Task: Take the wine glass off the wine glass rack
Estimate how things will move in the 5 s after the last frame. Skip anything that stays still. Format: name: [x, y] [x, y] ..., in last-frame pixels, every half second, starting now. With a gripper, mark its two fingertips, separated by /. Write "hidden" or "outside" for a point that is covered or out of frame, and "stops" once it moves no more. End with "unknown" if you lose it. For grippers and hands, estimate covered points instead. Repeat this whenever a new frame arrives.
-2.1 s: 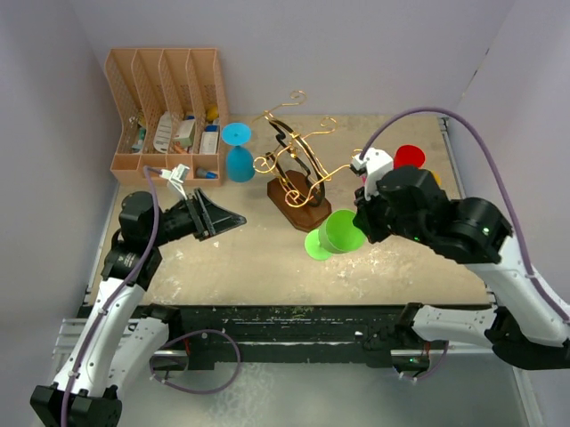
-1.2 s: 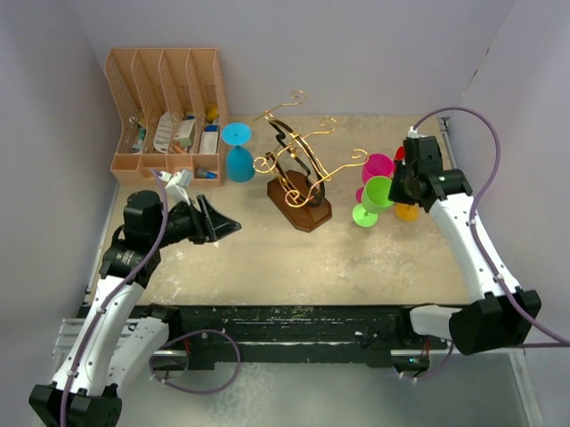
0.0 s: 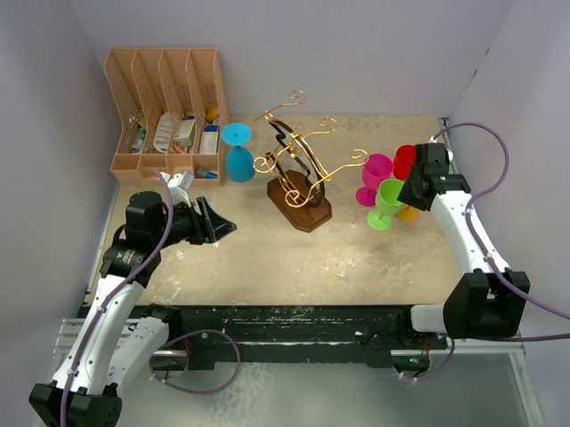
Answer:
blue plastic wine glass: [239, 154] [239, 154] [239, 154] [239, 154] [239, 154] [238, 154] [235, 153] [233, 153] [236, 154] [238, 149] [243, 139]
robot's left gripper: [222, 225]/[235, 225] [223, 225]/[235, 225] [217, 230]/[230, 229] [210, 234]/[225, 234] stops
robot's right gripper: [404, 200]/[413, 203] [398, 154]/[422, 163] [281, 114]/[297, 113] [236, 137]/[251, 135] [238, 130]/[254, 129] [234, 130]/[250, 130] [232, 129]/[247, 129] [233, 131]/[248, 131] [231, 136]/[244, 137] [238, 138]/[241, 138] [239, 131]/[240, 131]

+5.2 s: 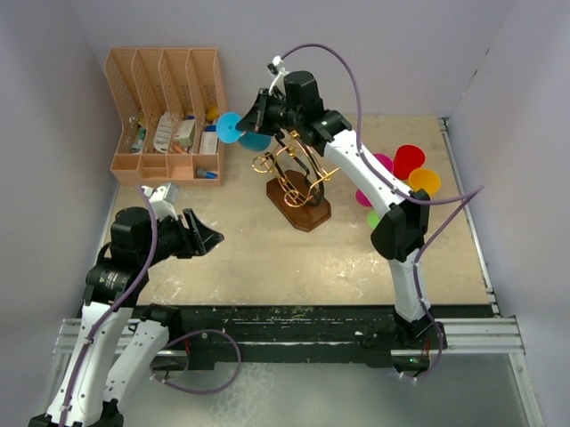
blue plastic wine glass: [245, 133] [247, 129] [243, 108] [290, 107] [335, 131] [331, 169] [300, 183] [283, 194] [266, 207] [259, 208] [247, 208]
robot's left gripper: [208, 236]/[223, 235] [208, 236]/[222, 235] [208, 236]/[222, 235] [209, 235]/[223, 234] [229, 218]/[235, 212] [240, 234]/[240, 222] [240, 230]/[239, 218] [240, 232]/[239, 220] [239, 236]/[238, 227] [238, 238]/[237, 232] [237, 235]/[237, 235]
robot's right gripper: [238, 127]/[238, 127] [242, 120]/[242, 120] [244, 105]/[244, 105] [285, 84]/[285, 84] [310, 190]/[310, 190] [320, 202]/[320, 202] [289, 228]/[289, 228] [271, 239]/[271, 239] [255, 251]/[255, 251] [246, 252]/[246, 252] [245, 251]/[247, 249]

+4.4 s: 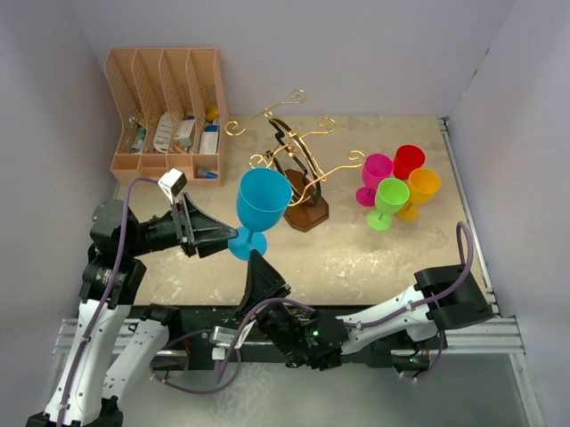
blue plastic wine glass: [261, 208] [249, 208] [246, 200] [257, 197] [265, 214] [269, 222] [269, 223] [289, 218] [320, 222] [351, 234] [366, 222]
robot's left gripper: [238, 238]/[237, 231] [237, 236]/[237, 236] [242, 218]/[242, 218] [244, 213]/[244, 213] [244, 226]/[244, 226] [243, 231]/[243, 231] [242, 230]/[242, 230] [241, 229]/[241, 229] [237, 231]/[241, 229] [232, 229]/[239, 228] [227, 228]/[235, 229]
robot's right gripper: [248, 252]/[248, 252] [244, 251]/[244, 251] [284, 235]/[295, 227] [327, 206]/[339, 199] [332, 115]/[349, 107] [291, 215]/[303, 197] [288, 217]/[298, 204] [295, 200]/[295, 200] [362, 218]/[362, 218] [372, 243]/[372, 243] [386, 228]/[386, 228]

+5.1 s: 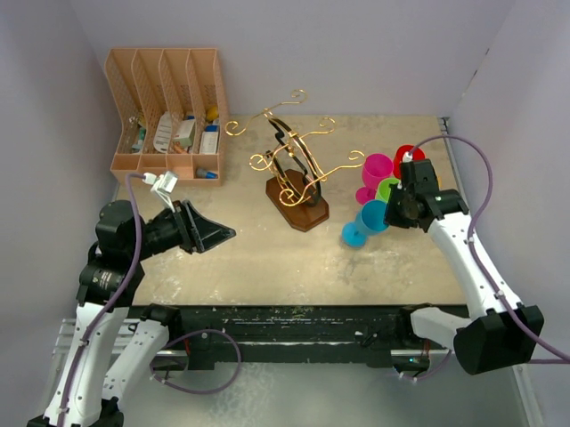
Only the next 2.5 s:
robot's left gripper: [226, 228]/[234, 230] [221, 230]/[232, 230] [214, 230]/[227, 230] [213, 229]/[227, 229] [209, 226]/[224, 225] [169, 215]/[200, 211]
robot's right gripper: [388, 221]/[388, 221] [397, 216]/[397, 216] [394, 219]/[394, 219] [388, 217]/[400, 219] [397, 183]/[415, 186] [396, 188]/[429, 191]

